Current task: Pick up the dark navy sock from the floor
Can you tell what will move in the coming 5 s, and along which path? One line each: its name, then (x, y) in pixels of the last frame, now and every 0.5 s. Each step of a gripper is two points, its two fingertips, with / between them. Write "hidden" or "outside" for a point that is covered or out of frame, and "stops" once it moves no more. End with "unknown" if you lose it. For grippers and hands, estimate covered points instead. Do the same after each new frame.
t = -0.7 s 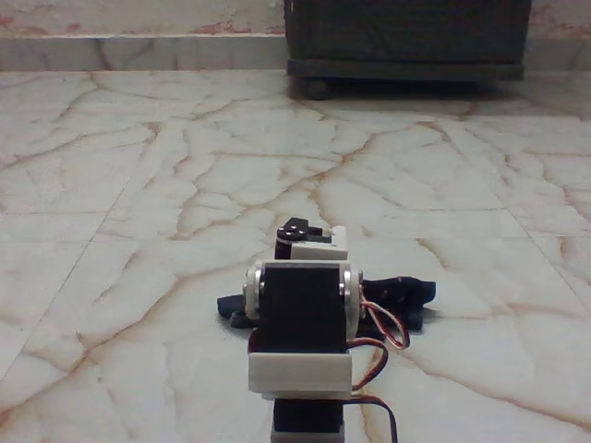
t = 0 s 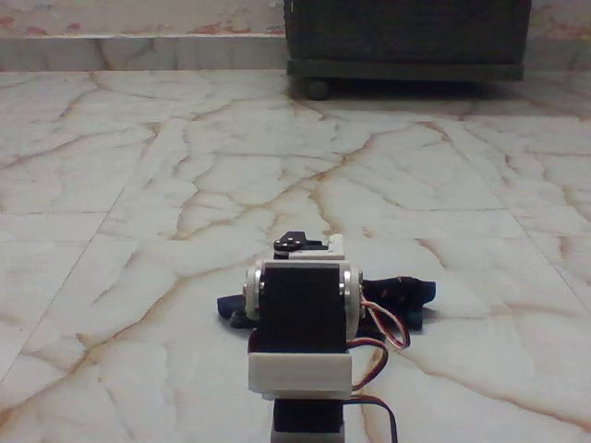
dark navy sock: (332, 305) (332, 305) (332, 305) (332, 306) (332, 308) (334, 313) (360, 305) (386, 263) (379, 245) (375, 236) (374, 238)
gripper: (328, 254)/(327, 254) (322, 248)/(322, 248) (329, 274)/(329, 274) (339, 305)/(338, 298) (337, 364)/(336, 355) (337, 362)/(337, 362) (350, 310)/(350, 310) (357, 273)/(357, 273) (342, 226)/(342, 226) (334, 226)/(334, 226) (334, 233)/(334, 233)

